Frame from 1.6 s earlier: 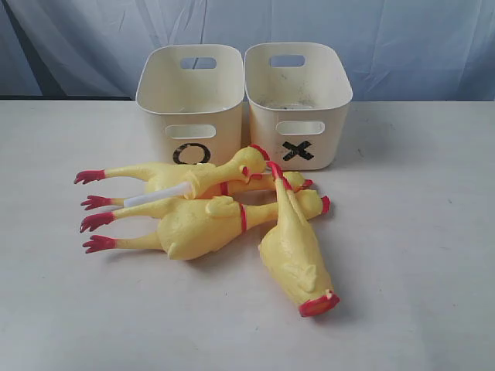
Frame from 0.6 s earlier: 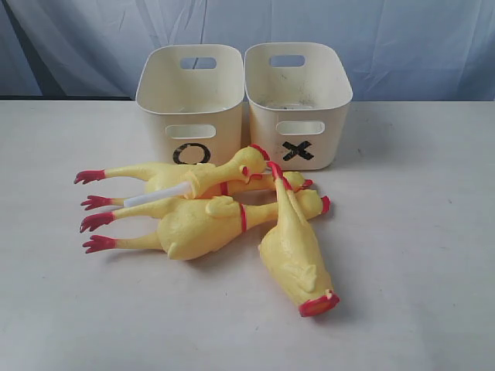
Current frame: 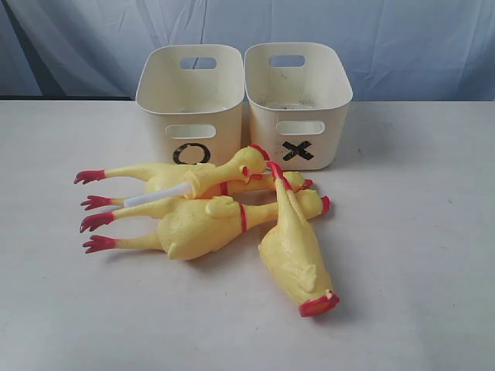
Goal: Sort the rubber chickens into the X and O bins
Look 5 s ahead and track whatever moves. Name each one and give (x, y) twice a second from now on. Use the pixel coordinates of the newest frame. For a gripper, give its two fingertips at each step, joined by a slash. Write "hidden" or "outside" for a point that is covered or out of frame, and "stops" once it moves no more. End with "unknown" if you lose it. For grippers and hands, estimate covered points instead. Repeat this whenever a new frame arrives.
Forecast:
headless rubber chicken body: (296, 254) (296, 254) (296, 254) (296, 254) (296, 254) (296, 254) (296, 254) (296, 255) (296, 259) (295, 263) (295, 196)
robot's right gripper: outside outside outside outside outside (406, 163)/(407, 163) (306, 171)/(307, 171) (269, 192)/(304, 182) (251, 206)/(272, 199) (254, 213)/(263, 210) (256, 135)/(266, 132)

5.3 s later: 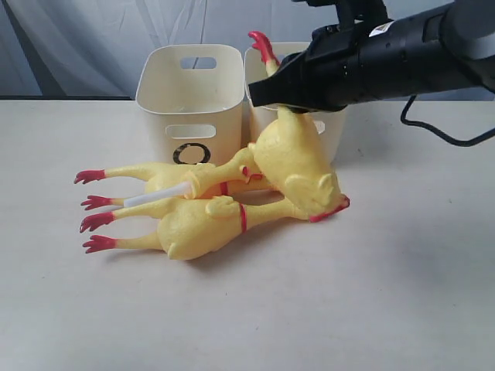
headless rubber chicken body: (295, 150) (311, 73) (301, 44) (289, 47) (293, 79) (295, 96) (296, 107) (297, 118) stops
robot's right gripper: (264, 91)/(275, 88) (301, 7)/(314, 6) outside outside (279, 27)/(289, 24) (283, 38)/(293, 36) (259, 31)/(305, 22) (215, 124)/(238, 83) (223, 171)/(220, 122) (215, 198)/(206, 151) (210, 188)/(201, 141)

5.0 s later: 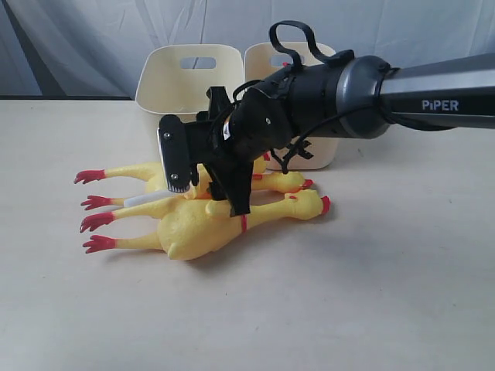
rubber chicken head with white tube: (210, 176) (210, 176) (210, 177) (210, 178) (202, 163) (186, 107) (226, 40) (291, 29) (298, 56) (308, 68) (313, 89)
robot's right gripper: (210, 188)/(201, 141) (215, 191)/(203, 146) (210, 187)/(201, 156) (208, 180)/(204, 166) (207, 175)/(204, 161) (169, 105)/(174, 90) (214, 9)/outside (279, 18)/(292, 14) (299, 51)/(310, 46) (305, 62)/(317, 58) (299, 65)/(325, 55)

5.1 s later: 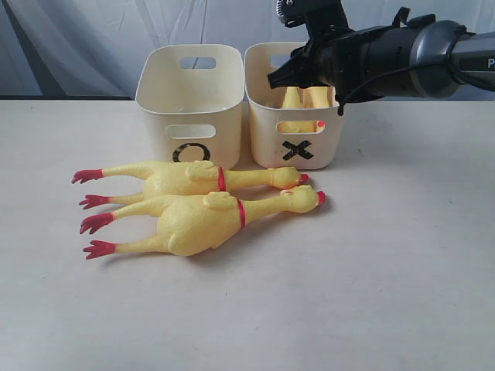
robot's left gripper: outside outside outside outside outside outside outside outside (21, 55)/(22, 55) (34, 83)/(34, 83) (82, 95)/(83, 95)
robot's right gripper: (299, 65)/(325, 55) (308, 61)/(320, 56) (340, 23)/(340, 23) (352, 34)/(353, 34) (414, 90)/(414, 90) (454, 162)/(454, 162) (462, 212)/(462, 212) (444, 238)/(444, 238) stops

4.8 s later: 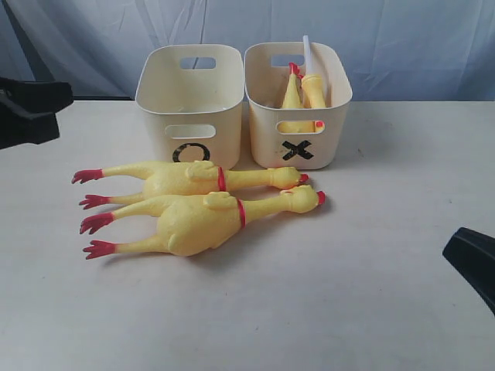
robot's left gripper: (68, 92)/(69, 92) (130, 135)/(131, 135) (207, 145)/(207, 145) (218, 160)/(219, 160) (230, 207)/(231, 208) (242, 193)/(242, 193) (269, 193)/(269, 193) (267, 203)/(273, 224) (273, 191)/(281, 212) (265, 203)/(272, 223) (264, 208)/(271, 226)

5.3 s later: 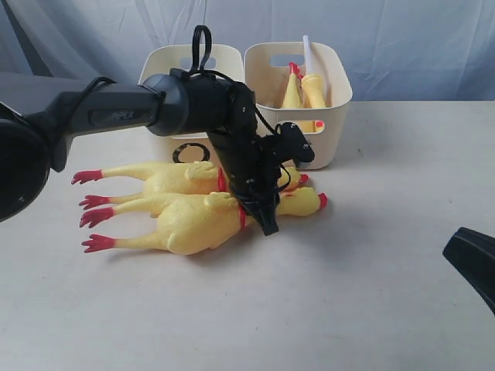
whole rubber chicken: (200, 220) (190, 216) (187, 199) (186, 143) (177, 46) (216, 16) (169, 14) (61, 3) (39, 11) (88, 8) (118, 8)
robot's left gripper: (264, 213)/(268, 226) (254, 233)/(258, 245) (259, 206)/(263, 218) (262, 119)/(269, 131) outside/(265, 8) outside outside outside outside outside outside

